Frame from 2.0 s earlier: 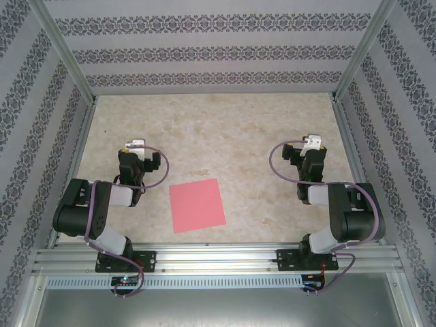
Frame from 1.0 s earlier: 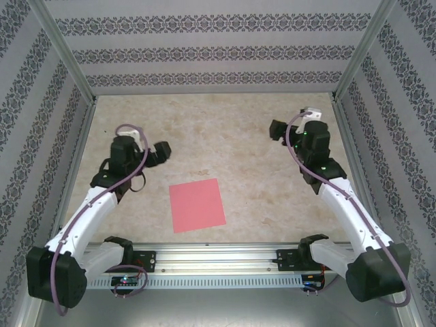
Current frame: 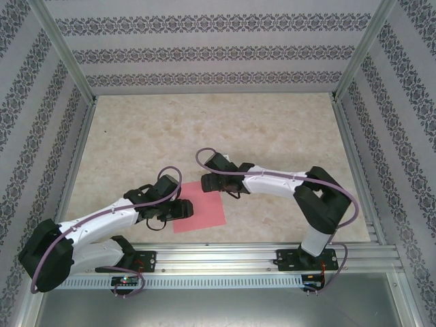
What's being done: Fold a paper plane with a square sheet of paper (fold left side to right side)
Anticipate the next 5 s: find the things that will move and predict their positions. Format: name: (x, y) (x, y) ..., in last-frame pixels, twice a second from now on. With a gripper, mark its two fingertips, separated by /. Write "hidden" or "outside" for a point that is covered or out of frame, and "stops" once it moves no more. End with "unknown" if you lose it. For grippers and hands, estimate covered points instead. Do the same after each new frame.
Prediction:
pink square paper sheet: (198, 205) (198, 205) (198, 204) (200, 203) (205, 200) (216, 189) (238, 167) (254, 150) (250, 157) (247, 163) (235, 178)
robot's left gripper: (177, 215)/(190, 212) (175, 219)/(188, 216) (178, 219)/(189, 216) (180, 217)/(190, 215) (180, 213)/(191, 211) (177, 199)/(191, 197) (194, 165)/(211, 172) (224, 146)/(234, 164) (236, 153)/(237, 158) (229, 160)/(229, 160) (212, 191)/(213, 191)
robot's right gripper: (207, 184)/(226, 182) (201, 188)/(221, 187) (197, 193)/(216, 191) (194, 198)/(209, 196) (200, 200)/(205, 200) (220, 181)/(223, 182) (252, 154)/(254, 153) (254, 151)/(254, 148) (253, 154)/(254, 151) (255, 149)/(268, 143) (260, 160)/(279, 165)

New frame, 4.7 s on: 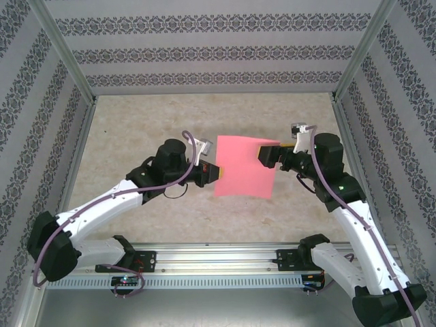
pink square paper sheet: (245, 166) (228, 187) (215, 194) (213, 194) (219, 194) (221, 193) stops
robot's left gripper: (222, 171)/(222, 171) (205, 195)/(206, 195) (195, 196)/(195, 196) (194, 195)/(196, 195) (204, 190)/(214, 190) (208, 190)/(218, 189) (209, 193)/(220, 192) (211, 192)/(221, 192) (211, 193)/(221, 192) (207, 189)/(219, 189) (196, 193)/(210, 192)
robot's right gripper: (258, 149)/(277, 147) (254, 169)/(272, 176) (229, 185)/(236, 188) (223, 189)/(228, 191) (223, 189)/(228, 190) (221, 186)/(227, 188) (226, 172)/(234, 177) (219, 171)/(226, 176) (212, 176)/(217, 180) (216, 179)/(216, 179) (223, 180)/(223, 180)

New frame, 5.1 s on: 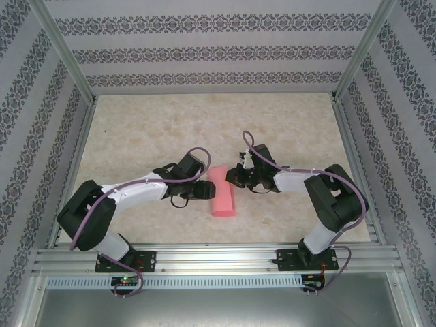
robot's left gripper: (199, 194)/(212, 194) (205, 195)/(215, 195) (208, 195)/(219, 195) (209, 195)/(217, 195) (209, 197)/(218, 197) (208, 197)/(218, 197) (208, 196)/(219, 196) stops
robot's right gripper: (224, 180)/(225, 180) (225, 181)/(227, 182) (234, 174)/(242, 179) (238, 176)/(248, 180) (239, 177)/(248, 181) (239, 179)/(248, 183) (240, 180)/(249, 184) (240, 180)/(248, 184) (232, 187)/(235, 188) (229, 190)/(231, 191) (229, 191)/(232, 192)

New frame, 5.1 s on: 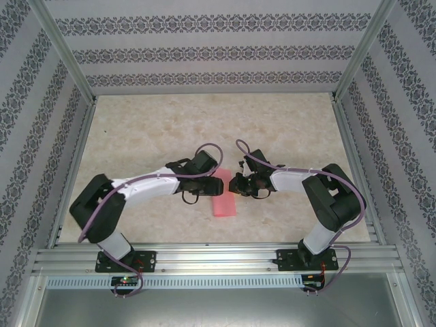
robot's left gripper: (206, 190)/(219, 190) (216, 187)/(224, 186) (214, 194)/(221, 193) (211, 196)/(217, 195) (211, 196)/(217, 195) (211, 196)/(217, 195) (211, 196)/(217, 195) (211, 193)/(218, 192) (212, 192)/(219, 190) (211, 187)/(217, 186) (205, 174)/(212, 172)
robot's right gripper: (229, 191)/(232, 192) (229, 191)/(232, 192) (229, 191)/(232, 192) (229, 190)/(231, 191) (228, 186)/(233, 187) (226, 197)/(230, 198) (227, 206)/(231, 207) stops

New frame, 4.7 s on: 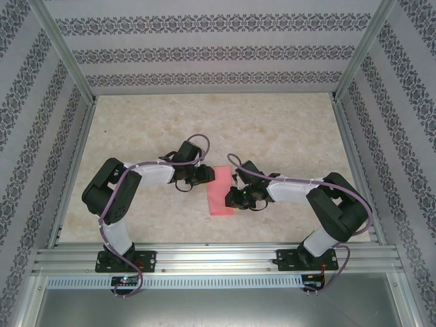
robot's left gripper: (207, 180)/(213, 178) (202, 176)/(208, 174) (213, 188)/(218, 187) (215, 185)/(221, 184) (213, 178)/(219, 177) (217, 174)/(223, 173) (220, 171)/(227, 170) (210, 165)/(217, 164) (209, 164)/(215, 163) (223, 169)/(228, 168) (225, 167)/(230, 166)

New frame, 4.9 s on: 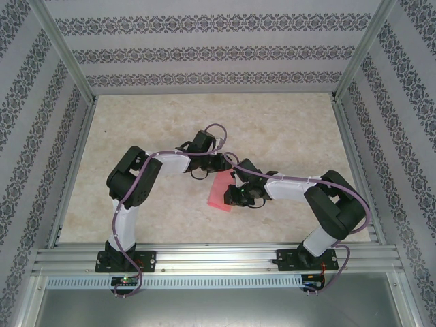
robot's left gripper: (225, 167)/(230, 166) (225, 165)/(230, 164) (215, 152)/(221, 150) (198, 152)/(205, 150) (207, 173)/(214, 172) (214, 182)/(220, 181) (217, 184)/(224, 183) (218, 187)/(224, 186) (214, 194)/(220, 193) (210, 207)/(216, 207) (209, 203)/(215, 204)
robot's right gripper: (226, 203)/(229, 204) (226, 203)/(229, 204) (226, 203)/(229, 204) (229, 200)/(236, 200) (234, 177)/(239, 179) (226, 168)/(230, 170) (221, 167)/(225, 169) stops

